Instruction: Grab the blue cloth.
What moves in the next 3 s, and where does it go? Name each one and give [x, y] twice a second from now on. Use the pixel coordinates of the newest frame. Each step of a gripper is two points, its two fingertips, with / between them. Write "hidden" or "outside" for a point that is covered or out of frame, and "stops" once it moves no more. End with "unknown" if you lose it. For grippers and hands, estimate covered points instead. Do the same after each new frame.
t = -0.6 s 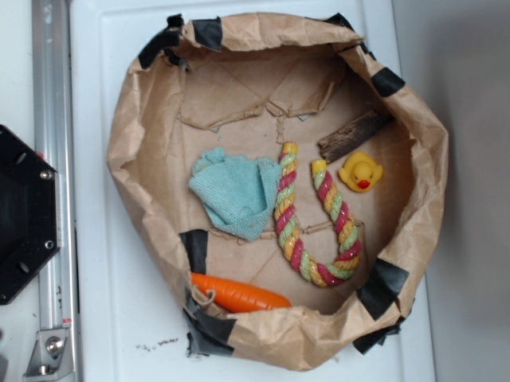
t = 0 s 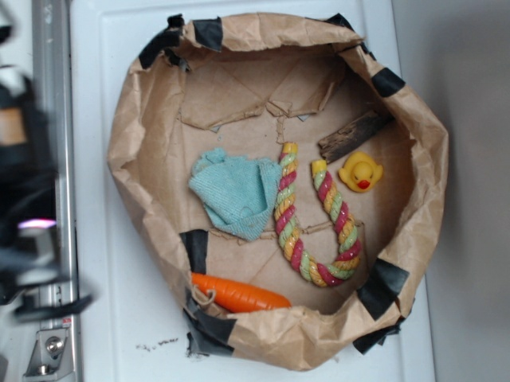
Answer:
robot's right gripper: [19, 134]/[31, 256] [195, 128]/[211, 215] [244, 155]/[254, 231] [270, 195]/[273, 262] [261, 171]/[263, 208] [260, 166]/[261, 187] [233, 155]/[234, 178]

